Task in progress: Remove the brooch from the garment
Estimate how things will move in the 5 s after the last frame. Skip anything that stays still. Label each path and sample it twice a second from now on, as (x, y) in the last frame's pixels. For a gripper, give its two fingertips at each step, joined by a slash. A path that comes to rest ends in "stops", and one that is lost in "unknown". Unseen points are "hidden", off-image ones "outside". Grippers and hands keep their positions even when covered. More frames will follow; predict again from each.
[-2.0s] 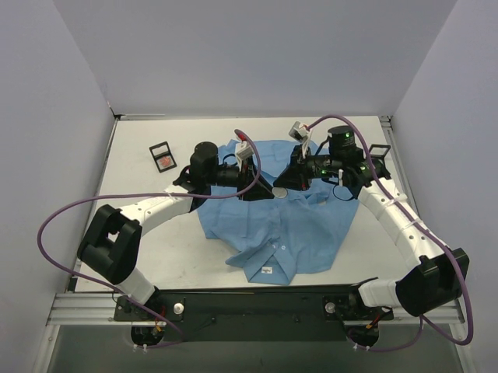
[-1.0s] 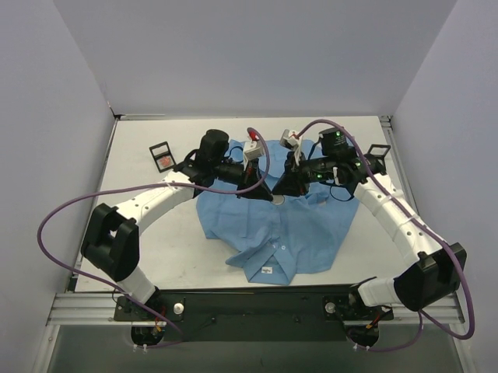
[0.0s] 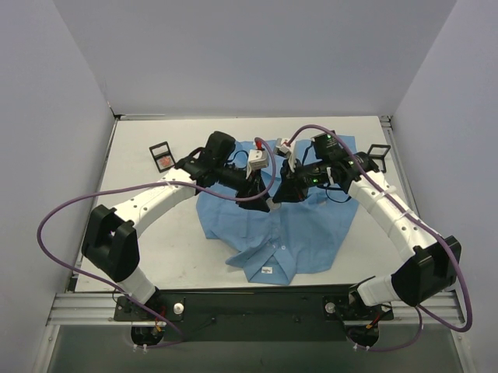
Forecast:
round white brooch: (273, 203) (274, 196) (273, 193) (272, 192) (271, 193) (270, 192) (269, 190) (268, 190) (269, 191) stops
robot's left gripper: (271, 201)/(270, 210) (273, 201)/(272, 212) (268, 191)/(267, 198) (269, 185)/(268, 194) (272, 190)/(271, 196) (272, 191)/(271, 195) (272, 190)/(271, 195) (271, 190)/(271, 193) (271, 191)/(271, 192) stops
robot's right gripper: (273, 199)/(274, 197) (273, 192)/(273, 191) (274, 189)/(274, 187) (272, 189)/(273, 187) (271, 188)/(271, 187) stops

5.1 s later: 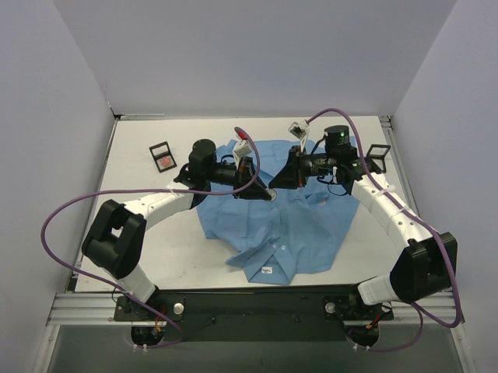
robot's right gripper: (269, 184)/(270, 182) (270, 183)/(271, 181) (269, 188)/(271, 185) (267, 192)/(268, 190) (266, 194)/(267, 191) (266, 197)/(267, 192) (267, 195)/(268, 192) (267, 193)/(268, 192) (268, 191)/(268, 189) (270, 186)/(270, 185) (269, 186)/(269, 185)

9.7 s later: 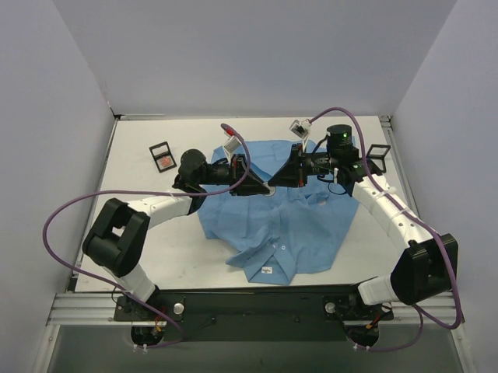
robot's left gripper: (270, 188)/(270, 189) (268, 185)/(268, 186) (268, 186)/(268, 186) (269, 189)/(269, 190) (271, 193)/(271, 194) (267, 186)/(268, 191) (256, 168)/(258, 183) (242, 165)/(249, 181) (237, 170)/(245, 187) (237, 173)/(245, 190) (237, 174)/(245, 191)
robot's right gripper: (269, 182)/(269, 181) (269, 181)/(269, 180) (268, 182)/(269, 181) (269, 185)/(269, 184) (270, 187)/(270, 186) (269, 188)/(270, 186) (286, 175)/(287, 174) (342, 167)/(344, 166) (371, 160)/(373, 159) (377, 157)/(379, 156) (377, 157)/(379, 156)

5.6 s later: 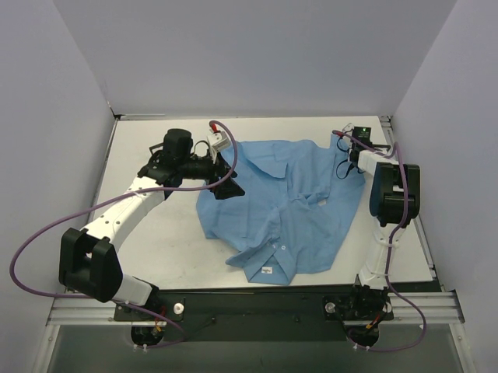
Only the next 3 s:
robot's left gripper: (237, 175)/(245, 192) (237, 175)/(245, 192) (237, 175)/(245, 192) (237, 174)/(245, 191) (236, 174)/(244, 191) (223, 159)/(234, 179) (199, 141)/(214, 164)
robot's right gripper: (376, 160)/(377, 159) (377, 159)/(379, 158) (373, 163)/(379, 158) (368, 163)/(378, 157) (356, 162)/(374, 152) (311, 168)/(337, 148) (319, 187)/(349, 159)

